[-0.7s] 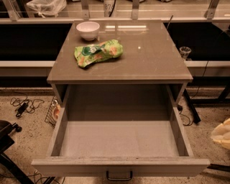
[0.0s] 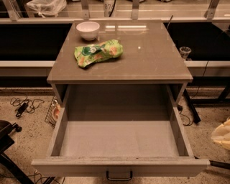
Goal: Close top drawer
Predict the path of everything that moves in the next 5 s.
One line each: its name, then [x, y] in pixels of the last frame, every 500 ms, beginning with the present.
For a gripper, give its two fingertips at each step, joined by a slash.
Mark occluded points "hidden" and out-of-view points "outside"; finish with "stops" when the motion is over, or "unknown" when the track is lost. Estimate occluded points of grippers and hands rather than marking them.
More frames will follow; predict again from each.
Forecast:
gray drawer with black handle: [120, 131] [120, 131] [120, 131] [120, 131] [120, 131] [119, 128] [119, 120] [119, 114] [118, 108] [118, 103] [118, 99]
robot gripper with yellow fingers: [212, 134]/[211, 138] [209, 143]/[209, 148] [207, 152]/[206, 157] [199, 161]/[199, 166] [181, 169]/[180, 174] [165, 169]/[165, 173] [157, 149]/[156, 154] [153, 138]/[153, 142] [150, 127]/[149, 131] [148, 116]/[147, 120] [146, 109]/[146, 113]

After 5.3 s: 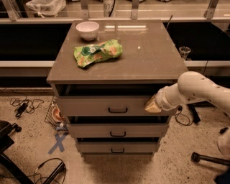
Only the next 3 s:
robot gripper with yellow fingers: [145, 106]/[145, 109] [145, 106]/[145, 109] [145, 105]/[143, 113] [145, 105]/[143, 114] [163, 101]/[163, 106] [188, 91]/[188, 95] [208, 72]/[207, 76]

